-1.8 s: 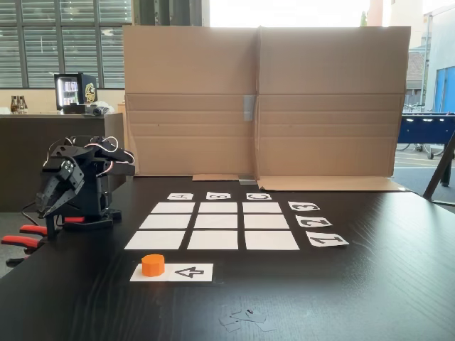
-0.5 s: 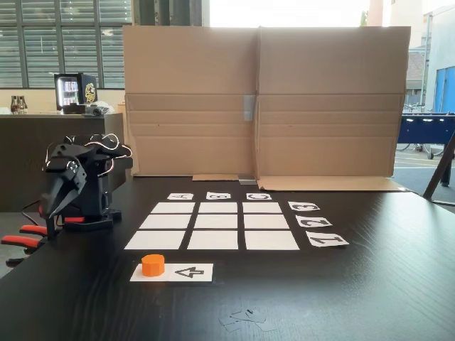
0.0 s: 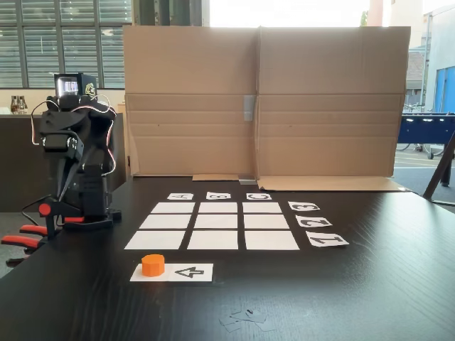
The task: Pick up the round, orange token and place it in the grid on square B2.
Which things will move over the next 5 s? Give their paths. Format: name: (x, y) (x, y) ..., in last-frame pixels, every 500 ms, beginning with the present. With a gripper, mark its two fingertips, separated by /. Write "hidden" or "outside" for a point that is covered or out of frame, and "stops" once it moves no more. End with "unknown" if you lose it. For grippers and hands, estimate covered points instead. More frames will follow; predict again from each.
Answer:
round orange token: (153, 265) (153, 265) (153, 265) (153, 265) (153, 265) (153, 265) (153, 265) (153, 265) (153, 265) (159, 245) (169, 212)
black robot gripper: (57, 202)/(60, 202) (73, 205)/(76, 205) (91, 220)/(94, 218) (108, 226)/(135, 184) (112, 239)/(155, 182) (113, 248)/(173, 192) (124, 256)/(191, 204) (132, 263)/(203, 212) (139, 268)/(210, 228) (148, 251)/(208, 222) (159, 220)/(201, 201)

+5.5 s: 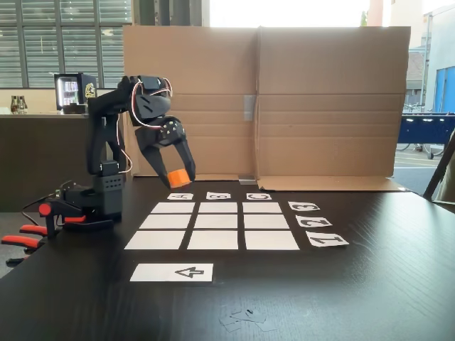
round orange token: (178, 178) (197, 169) (213, 165) (213, 183) (213, 201) (216, 212) stops
black robot gripper: (171, 189)/(193, 180) (191, 178)/(210, 169) (207, 173)/(224, 165) (206, 190)/(223, 184) (205, 206)/(223, 204) (208, 217)/(226, 215) (207, 219)/(235, 216) (196, 220)/(252, 190) (127, 204)/(156, 190) (57, 188)/(60, 189) (49, 197)/(53, 198)

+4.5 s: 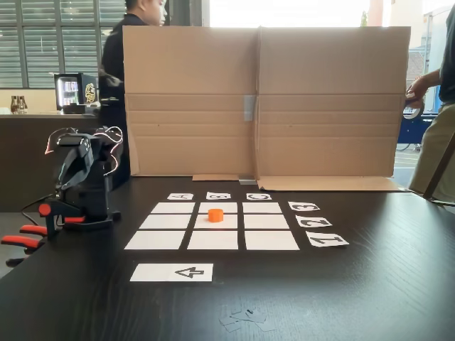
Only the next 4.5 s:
black robot gripper: (57, 188)/(60, 189) (49, 197)/(53, 198) (41, 207)/(45, 207) (35, 214)/(38, 215) stops

